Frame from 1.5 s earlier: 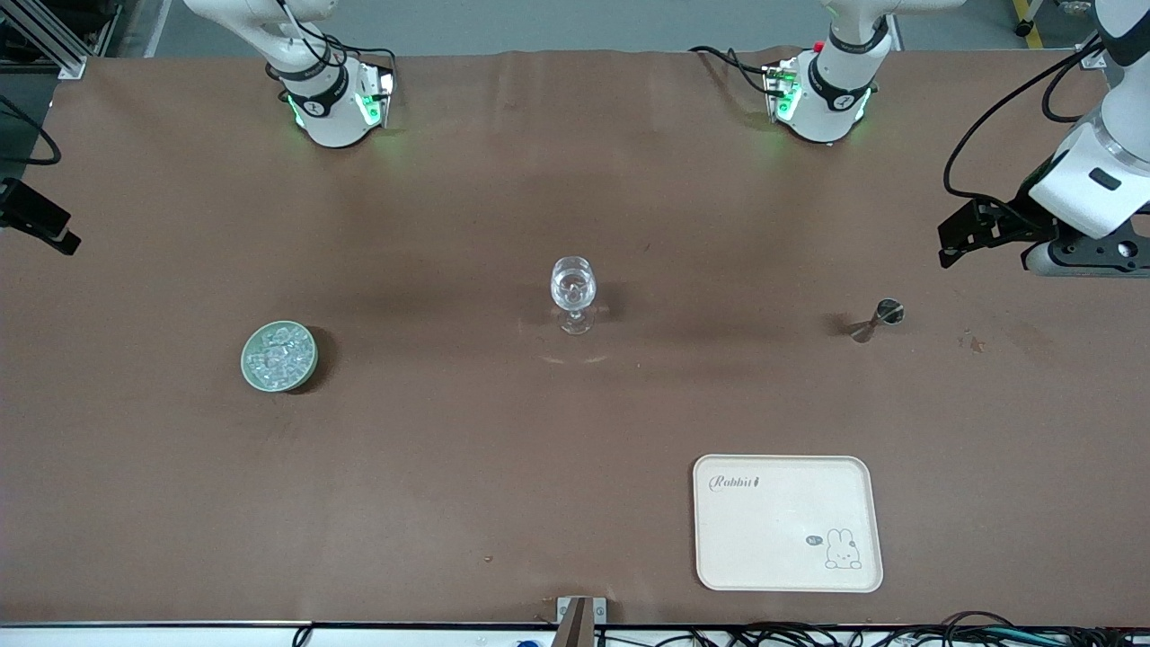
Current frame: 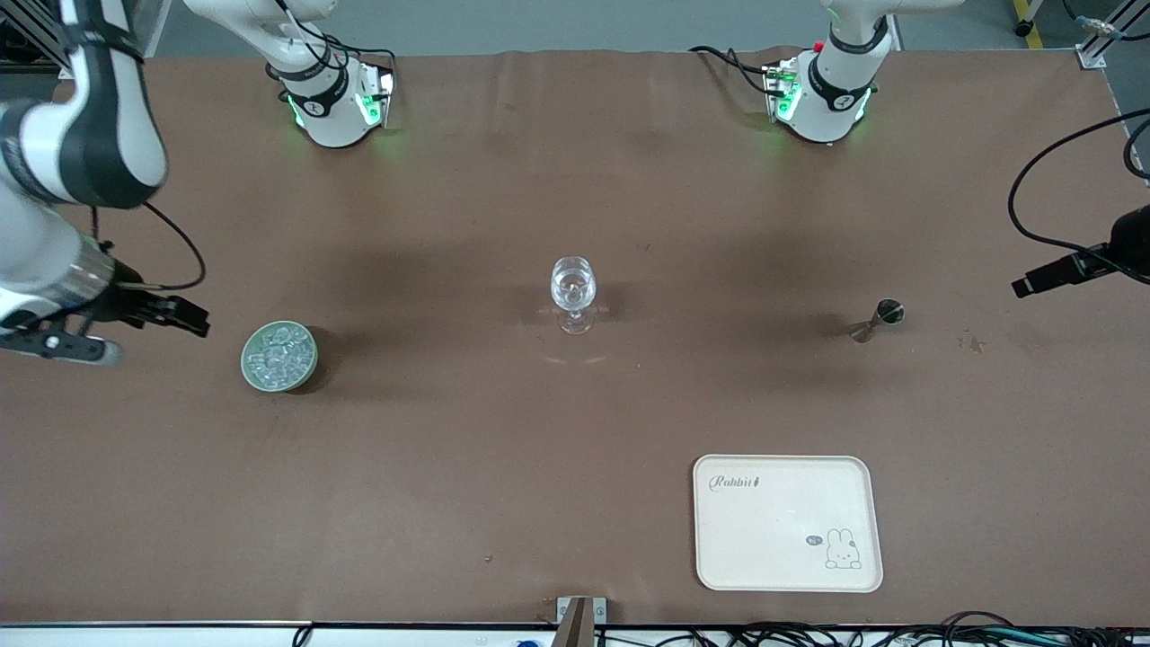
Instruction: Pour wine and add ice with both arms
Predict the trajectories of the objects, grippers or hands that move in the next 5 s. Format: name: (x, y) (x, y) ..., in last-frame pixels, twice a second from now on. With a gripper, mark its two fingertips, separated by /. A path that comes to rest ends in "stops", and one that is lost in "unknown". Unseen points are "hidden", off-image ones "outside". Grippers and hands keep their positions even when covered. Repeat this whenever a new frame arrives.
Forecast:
robot's left gripper: (1016, 291)/(1070, 275) (1025, 305)/(1055, 271) (987, 337)/(995, 293) (949, 338)/(951, 293) (928, 347)/(928, 301) (916, 339)/(915, 295) (902, 342)/(899, 298) (890, 342)/(888, 300) (872, 341)/(872, 302) (871, 338)/(870, 306) (869, 330)/(868, 319)
robot's right gripper: (147, 324)/(205, 332) (210, 360)/(261, 366) (238, 366)/(281, 370) (249, 359)/(286, 362) (256, 359)/(287, 361) (262, 360)/(282, 361) (267, 361)/(277, 362) (270, 361)/(274, 361) (254, 354)/(284, 357) (265, 356)/(290, 358) (272, 357)/(282, 358)

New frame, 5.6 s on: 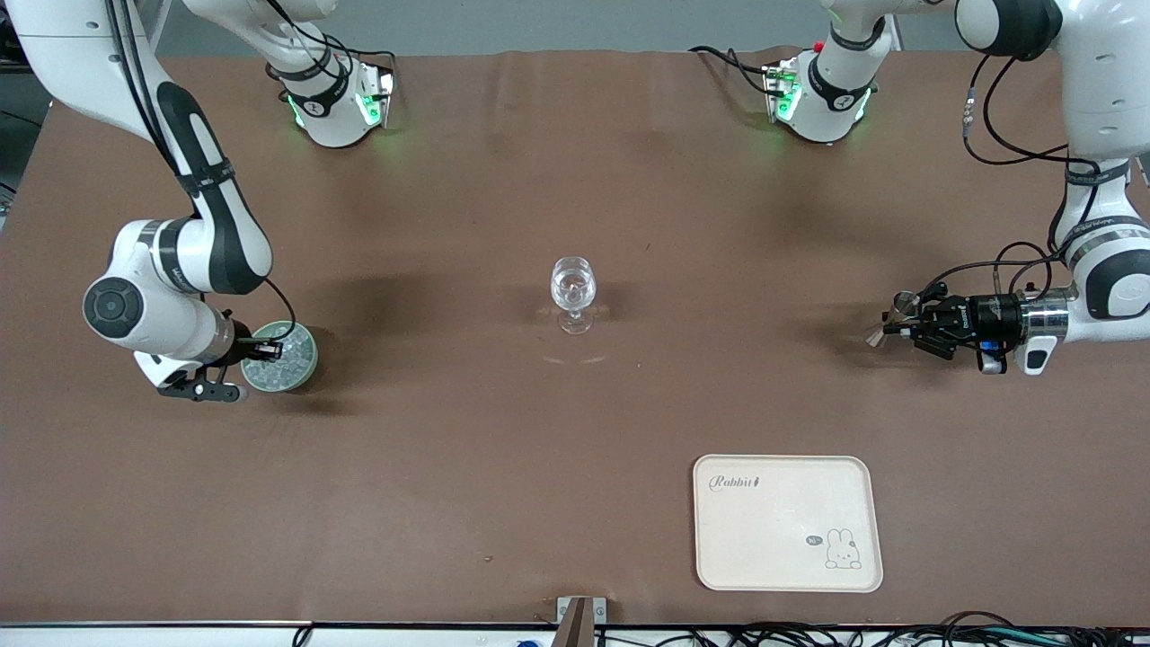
metal jigger: (891, 320) (852, 303) (813, 286) (766, 272) (698, 268) (656, 266) (626, 275) (603, 284) (588, 283) (583, 275) (589, 265)
clear ice cube: (280, 350) (285, 348) (291, 345) (294, 344) (291, 347) (266, 351) (235, 355) (291, 352) (361, 328) (373, 297) (359, 268)
robot's left gripper: (883, 328)/(882, 318) (862, 309)/(863, 299) (835, 288)/(837, 278) (757, 279)/(760, 268) (688, 279)/(693, 268) (654, 284)/(658, 272) (631, 292)/(635, 280) (615, 307)/(617, 295) (604, 301)/(607, 290) (599, 296)/(603, 286) (601, 283)/(605, 272)
robot's right gripper: (265, 356)/(271, 357) (254, 360)/(272, 362) (262, 350)/(289, 353) (270, 346)/(293, 348) (274, 352)/(286, 352) (250, 353)/(263, 354) (213, 356)/(227, 359) (289, 350)/(302, 356) (355, 328)/(368, 334) (356, 293)/(370, 300) (342, 266)/(356, 274)

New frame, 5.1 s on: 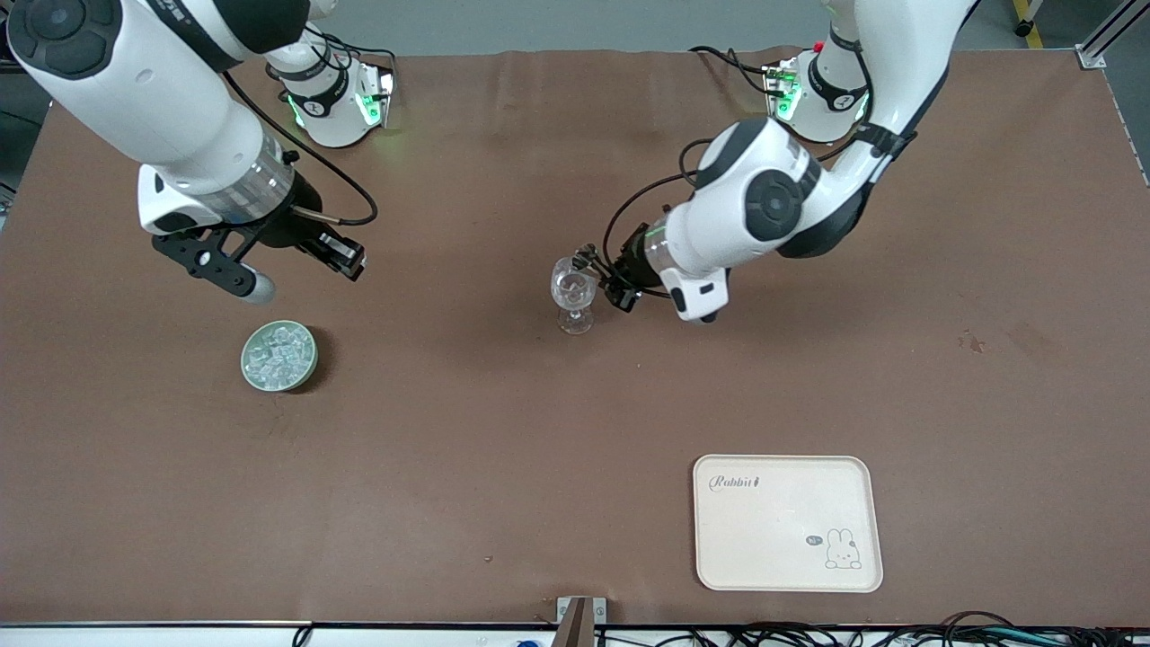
metal jigger: (589, 264) (651, 304) (727, 360) (789, 436) (806, 487) (798, 510) (788, 515) (790, 516) (794, 517) stops
clear ice cube: (358, 264) (438, 260) (537, 266) (581, 271) (587, 272) (583, 279) (577, 285) stops
robot's left gripper: (604, 285)/(608, 273) (654, 326)/(656, 313) (726, 369)/(726, 356) (784, 448)/(781, 434) (800, 501)/(795, 488) (794, 517)/(788, 505) (790, 529)/(783, 517) (789, 527)/(782, 515) (794, 528)/(785, 515) (803, 534)/(787, 510) (827, 535)/(796, 486)
robot's right gripper: (345, 267)/(360, 274) (429, 261)/(443, 268) (522, 273)/(534, 279) (557, 269)/(569, 276) (561, 268)/(572, 274) (562, 267)/(578, 276) (540, 261)/(587, 286) (391, 294)/(446, 324) (159, 326)/(223, 357) (20, 269)/(96, 293) outside/(48, 247)

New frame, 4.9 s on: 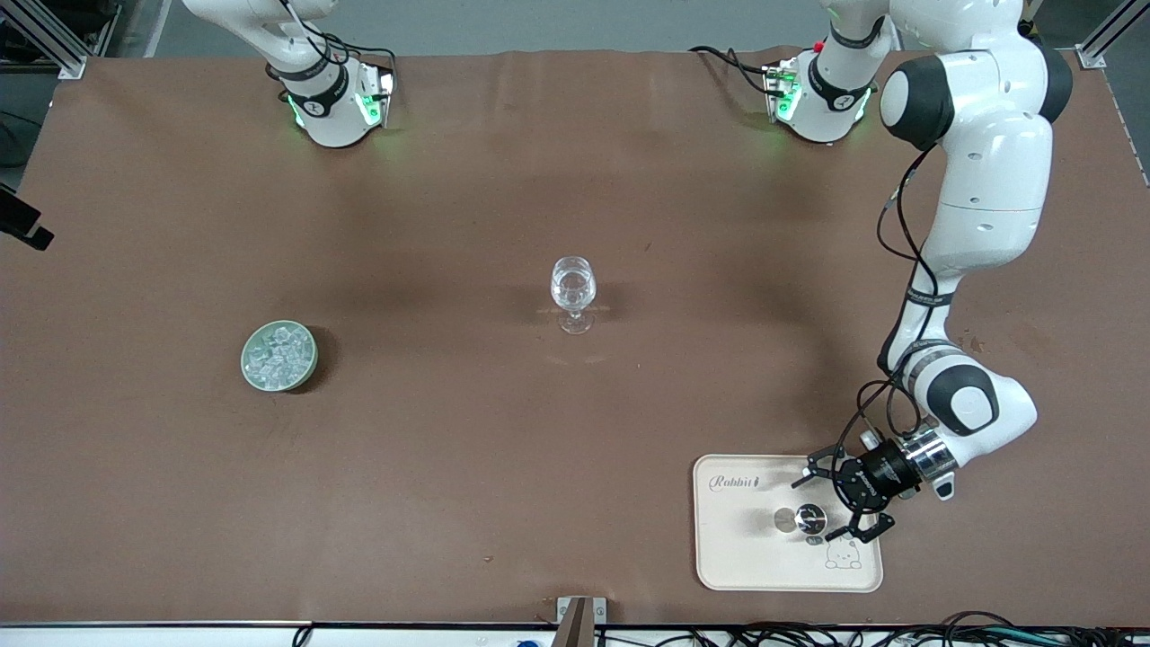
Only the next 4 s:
robot's left gripper: (826, 538)/(795, 490) (836, 508)/(816, 456) (890, 491)/(889, 440) (941, 471)/(961, 429) (987, 370)/(1040, 355) (936, 236)/(1007, 236) (899, 219)/(972, 225) (901, 246)/(973, 249) (905, 245)/(979, 247)
robot's right gripper: outside/(50, 245) outside/(64, 266) (4, 250)/(78, 264) stops

